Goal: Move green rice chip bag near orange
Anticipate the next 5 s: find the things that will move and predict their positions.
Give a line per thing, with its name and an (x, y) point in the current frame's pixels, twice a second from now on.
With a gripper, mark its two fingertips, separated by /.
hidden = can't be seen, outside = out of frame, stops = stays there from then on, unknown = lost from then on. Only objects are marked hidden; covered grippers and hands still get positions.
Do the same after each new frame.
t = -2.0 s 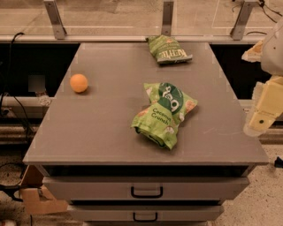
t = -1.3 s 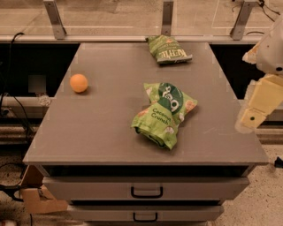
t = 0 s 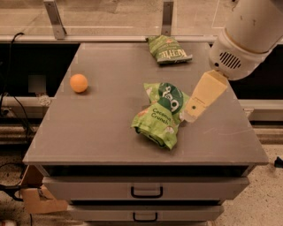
green Coconut Crunch rice chip bag: (164, 114) (164, 114) (164, 114) (164, 114) (164, 114) (164, 114) (164, 115) (164, 103) (165, 91) (156, 83) (148, 75)
robot gripper with yellow fingers: (186, 119)/(218, 68) (168, 112)/(216, 83) (153, 106)/(212, 90) (142, 102)/(207, 92) (139, 102)/(205, 94) (147, 103)/(191, 98) (157, 105)/(176, 102) (159, 92)/(177, 88) (161, 79)/(178, 75) (153, 72)/(169, 68) (145, 64)/(160, 60)

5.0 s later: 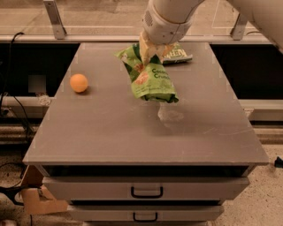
green Coconut Crunch rice chip bag: (148, 75) (139, 70) (128, 68) (122, 69) (119, 69) (111, 71) (105, 71) (103, 70) (101, 71) stops
robot gripper with yellow fingers: (145, 64)/(160, 60) (135, 61)/(150, 57) (123, 59)/(137, 54) (117, 60)/(130, 55) (113, 61)/(126, 56) (105, 63)/(117, 57) (100, 62)/(111, 56) (97, 63)/(109, 57) (96, 64)/(107, 57) (92, 66)/(108, 58) (79, 68)/(115, 54)

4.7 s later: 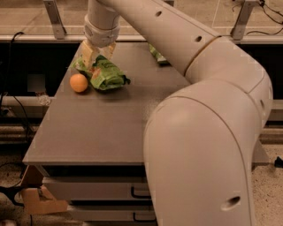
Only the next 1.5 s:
robot gripper with yellow fingers: (88, 68)/(110, 57) (75, 68)/(118, 52) (81, 64)/(132, 47) (91, 60)/(142, 45)

